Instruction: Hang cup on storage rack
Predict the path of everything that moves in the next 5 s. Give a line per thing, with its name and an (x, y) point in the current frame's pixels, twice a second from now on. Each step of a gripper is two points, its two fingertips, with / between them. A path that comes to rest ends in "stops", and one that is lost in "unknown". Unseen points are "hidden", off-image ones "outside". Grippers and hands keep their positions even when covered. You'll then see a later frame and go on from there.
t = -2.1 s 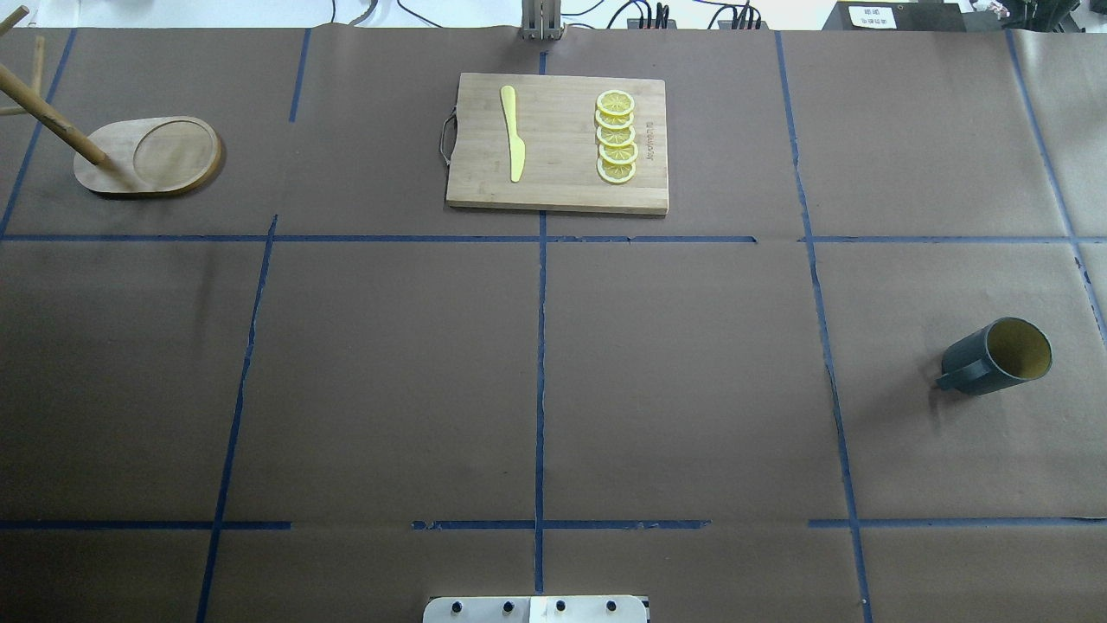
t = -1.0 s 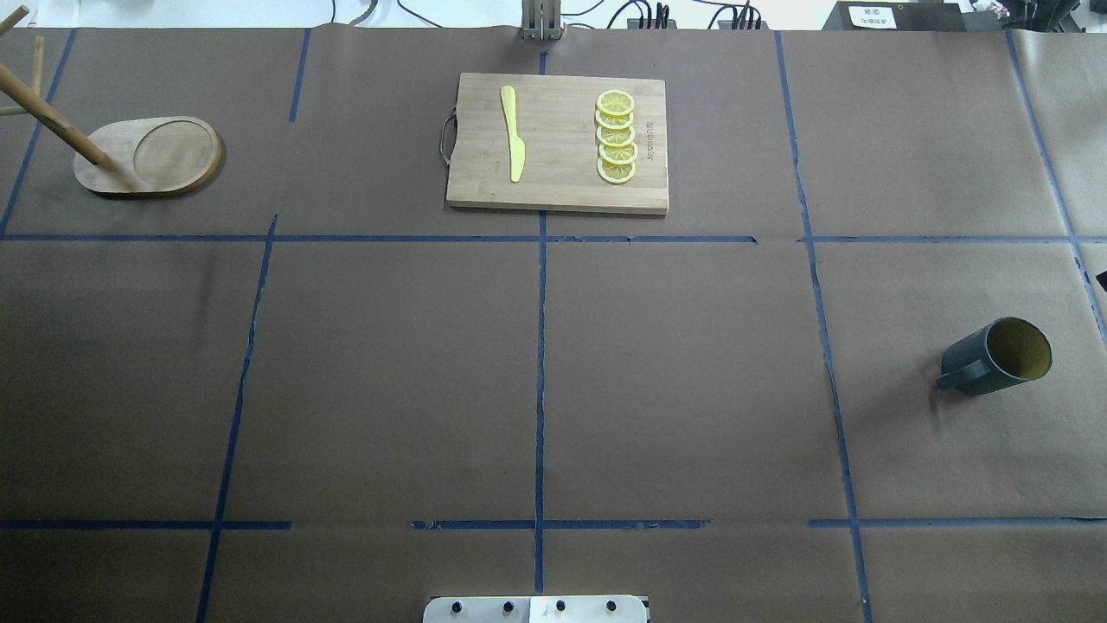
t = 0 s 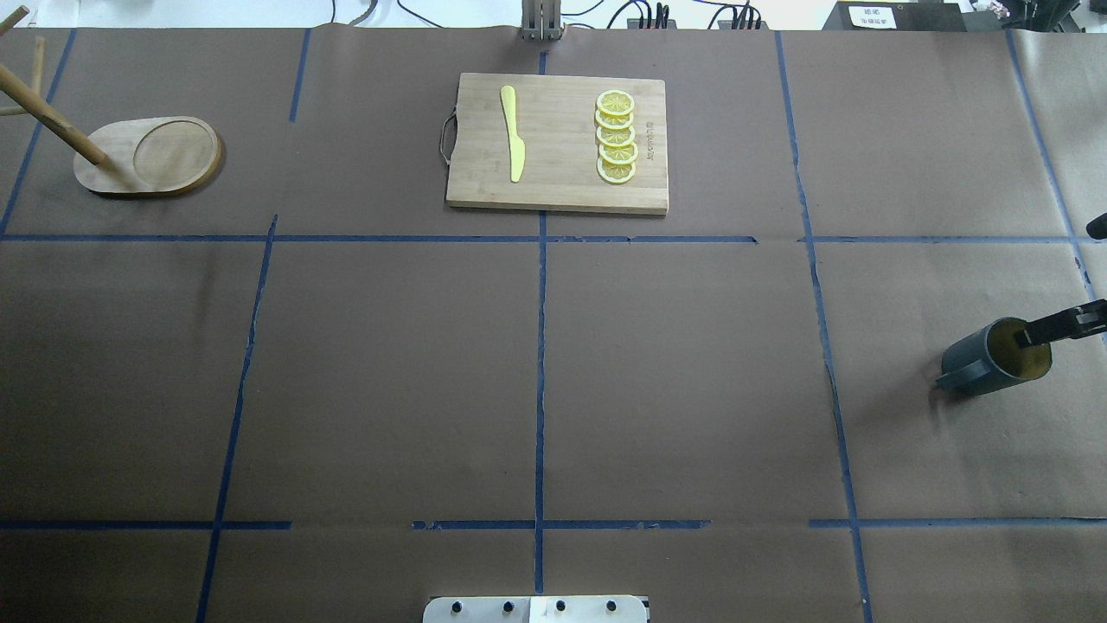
dark teal cup: (996, 356) (996, 356) (992, 355) (904, 327) (816, 299) (719, 298) (614, 322) (534, 340) (524, 340) stops
right gripper: (1015, 337)/(1065, 331) (1005, 353)/(1042, 349) (1015, 352)/(1029, 353) (924, 319)/(937, 322) (833, 287)/(846, 291) (736, 287)/(748, 291) (633, 316)/(646, 318) (555, 336)/(569, 338) (536, 336)/(565, 338) (529, 317)/(598, 317) (665, 219)/(745, 204)

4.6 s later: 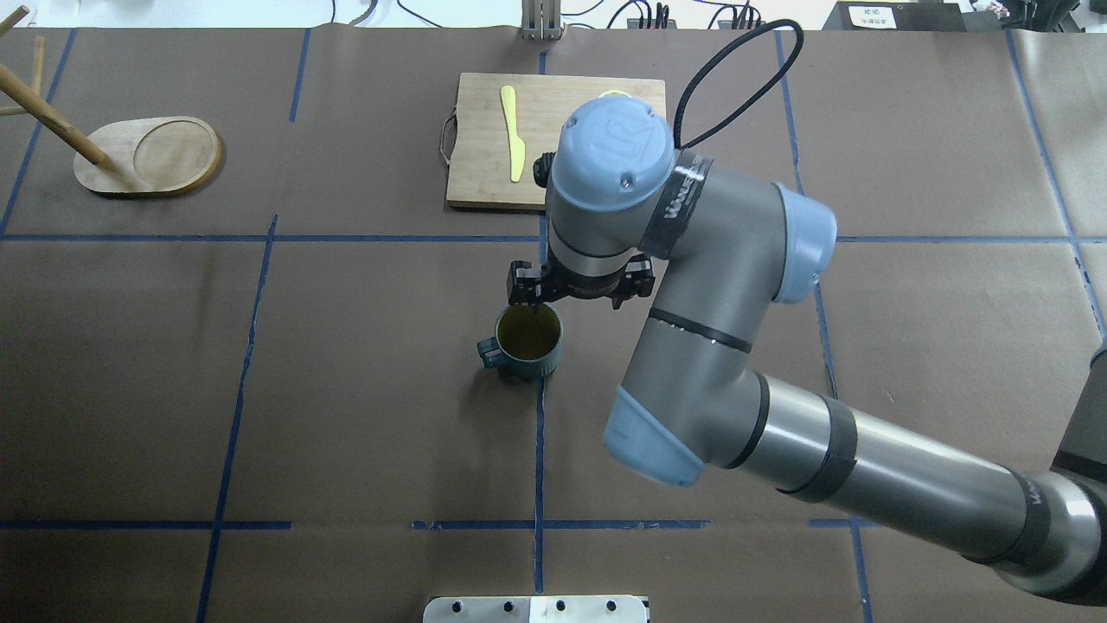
left gripper: outside outside outside outside outside outside (417, 337)/(393, 270) (444, 353)/(420, 292) (475, 372)/(452, 317) (507, 390)/(484, 342) (514, 382)/(501, 356)
right gripper: (533, 306)/(616, 305) (715, 209)/(792, 192) (953, 185)/(1015, 159) outside outside outside outside outside outside outside outside

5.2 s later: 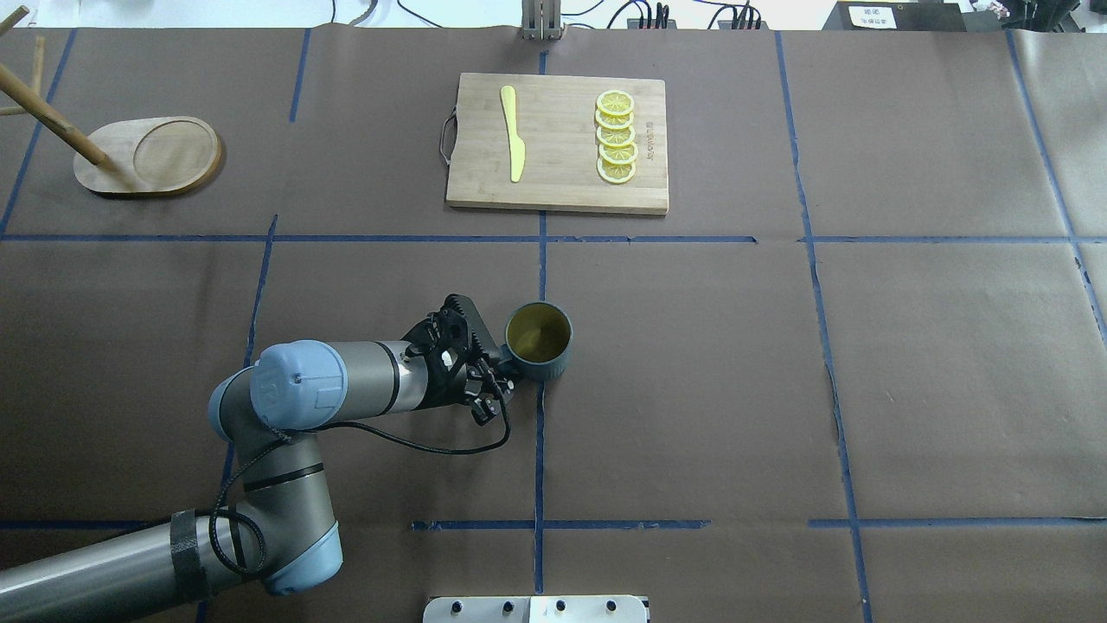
dark teal cup: (536, 341) (537, 326) (524, 272) hidden hidden hidden (121, 3) (89, 10) (80, 11) stops
left gripper: (514, 377)/(505, 360) (523, 358)/(514, 348) (521, 313)/(513, 303) (427, 200)/(418, 193) (333, 87)/(323, 82) (222, 1)/(212, 0) (121, 10)/(111, 3) (80, 28)/(70, 17) (72, 32)/(62, 20) (74, 31)/(64, 19) (73, 23)/(62, 12)

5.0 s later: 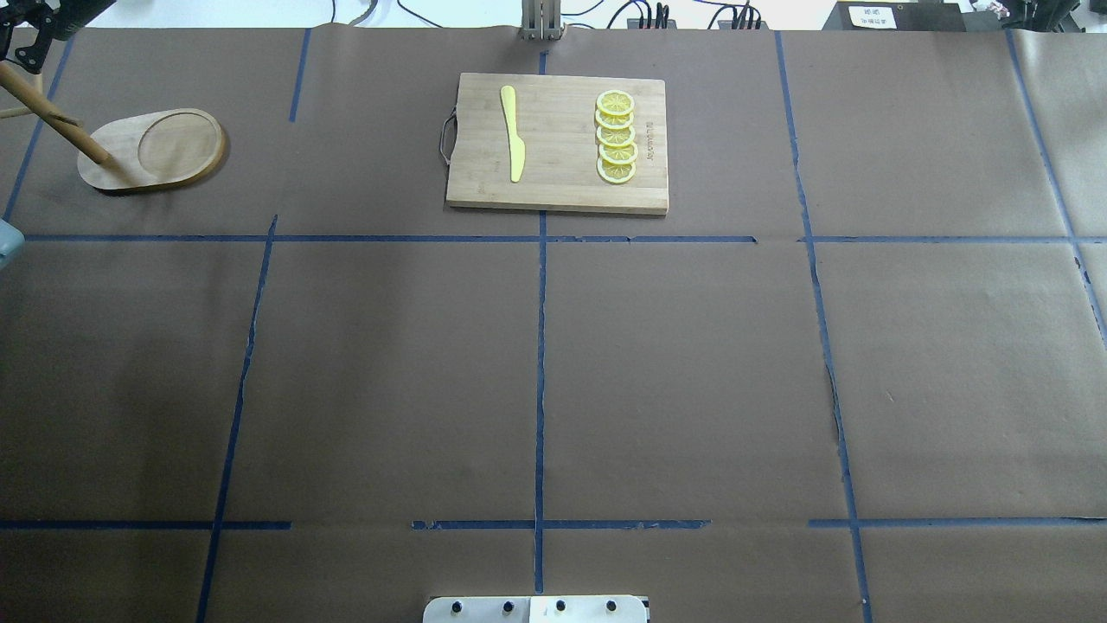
dark teal cup: (76, 5) (56, 6) (48, 14) (37, 24) (32, 32) stops
left gripper: (73, 22)/(62, 12) (51, 25)/(41, 14) (36, 39)/(25, 27) (22, 51)/(11, 41) (15, 68)/(7, 60) (24, 89)/(10, 73) (29, 102)/(10, 78) outside outside outside outside

